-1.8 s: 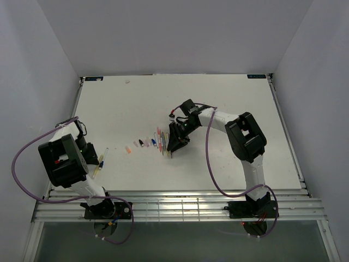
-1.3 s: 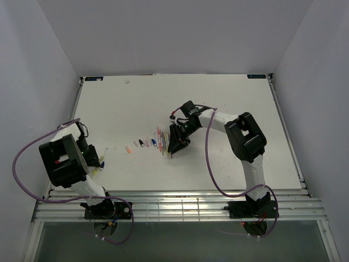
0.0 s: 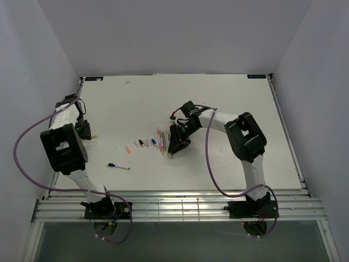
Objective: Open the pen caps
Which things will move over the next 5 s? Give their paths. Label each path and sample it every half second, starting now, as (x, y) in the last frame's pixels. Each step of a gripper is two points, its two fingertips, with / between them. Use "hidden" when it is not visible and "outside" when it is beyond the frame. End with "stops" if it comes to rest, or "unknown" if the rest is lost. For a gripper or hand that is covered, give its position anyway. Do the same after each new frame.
yellow highlighter pen: (86, 139) (111, 105) (150, 124) (152, 124) (153, 123) (152, 123) (152, 124) (153, 128) (157, 138) stops
yellow highlighter cap: (94, 136) (118, 106) (149, 115) (150, 115) (152, 114) (151, 114) (150, 115) (151, 119) (154, 129) stops
robot's left gripper: (89, 139)/(89, 138) (121, 102)/(122, 101) (150, 127)/(151, 126) (155, 127)/(156, 127) (155, 127)/(156, 127) (154, 127)/(155, 126) (154, 128)/(154, 127) (153, 128)/(155, 127) (149, 124)/(155, 121) (151, 125)/(156, 122) (154, 123)/(155, 123)
robot's right gripper: (168, 152)/(172, 153) (166, 137)/(169, 138) (166, 124)/(169, 127) (156, 118)/(158, 121) (152, 117)/(154, 119) (153, 122)/(154, 123) (150, 124)/(151, 125) (150, 124)/(151, 125) (155, 135)/(156, 136) (155, 134)/(156, 135) (153, 133)/(154, 133)

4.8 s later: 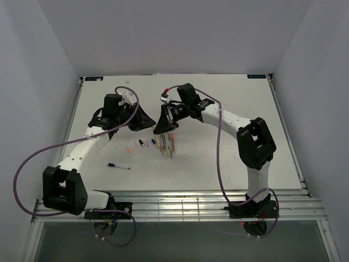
yellow highlighter pen: (156, 136) (155, 137) (151, 132) (147, 118) (148, 120) (151, 129) (156, 130) (169, 129) (183, 129) (183, 135) (178, 143)
yellow highlighter cap: (154, 128) (153, 128) (148, 123) (141, 109) (143, 111) (146, 120) (142, 124) (133, 130) (124, 137) (130, 144) (133, 146)
robot's left gripper: (152, 125)/(155, 123) (153, 125)/(154, 124) (149, 119)/(150, 119) (140, 106)/(141, 105) (144, 116)/(145, 115) (146, 120)/(147, 119) (146, 119)/(147, 118) (127, 102)/(127, 101) (125, 138)/(126, 137) (131, 145)/(132, 144) (132, 146)/(133, 145)
robot's right gripper: (154, 133)/(154, 133) (152, 134)/(153, 135) (152, 130)/(152, 130) (160, 146)/(160, 146) (155, 130)/(159, 129) (149, 128)/(151, 128) (150, 131)/(150, 131) (168, 141)/(169, 141) (183, 132)/(184, 132) (181, 138)/(182, 138) (180, 142)/(182, 142)

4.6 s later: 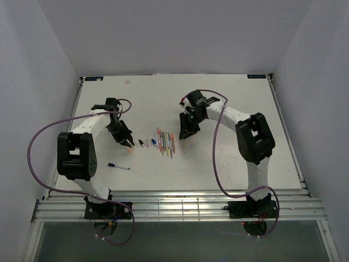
yellow highlighter pen: (183, 137) (176, 145) stops
white marker with blue end: (119, 166) (119, 166) (119, 166) (119, 166) (119, 166) (119, 166) (119, 166) (119, 167) (123, 160) (135, 143) (143, 144)
blue marker cap: (111, 165) (111, 165) (111, 165) (111, 165) (111, 165) (111, 165) (111, 165) (112, 165) (116, 157) (129, 139) (137, 139)
robot's left gripper: (132, 146)/(133, 145) (134, 145)/(135, 144) (132, 147)/(137, 144) (129, 139)/(136, 134) (105, 151)/(109, 144) (108, 162)/(111, 154) (109, 167)/(112, 160) (111, 168)/(112, 164) (107, 154)/(108, 153) (135, 140)/(136, 139) (138, 139)/(138, 138)
robot's right gripper: (180, 139)/(182, 139) (180, 142)/(182, 142) (179, 142)/(182, 142) (178, 142)/(181, 142) (173, 141)/(176, 142) (172, 142)/(175, 142) (172, 143)/(175, 143) (173, 143)/(175, 143) (168, 135)/(172, 134) (142, 146)/(146, 145) (144, 146)/(149, 145)

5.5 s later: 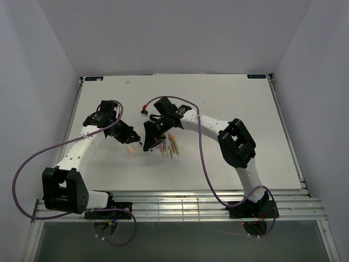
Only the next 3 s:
white marker with blue end: (144, 144) (143, 132) (160, 149) (187, 135) (182, 141) (178, 147) (178, 147)
blue marker cap: (138, 139) (137, 128) (116, 124) (121, 154) (123, 154) stops
robot's left gripper: (138, 139)/(139, 137) (136, 128)/(137, 127) (116, 124)/(117, 123) (122, 155)/(123, 154) (123, 156)/(125, 155) (123, 155)/(128, 150) (118, 153)/(130, 142)
robot's right gripper: (144, 151)/(145, 150) (148, 137)/(149, 137) (161, 153)/(162, 153) (184, 137)/(185, 137) (183, 143)/(184, 143) (180, 145)/(184, 145) (181, 138)/(190, 138)

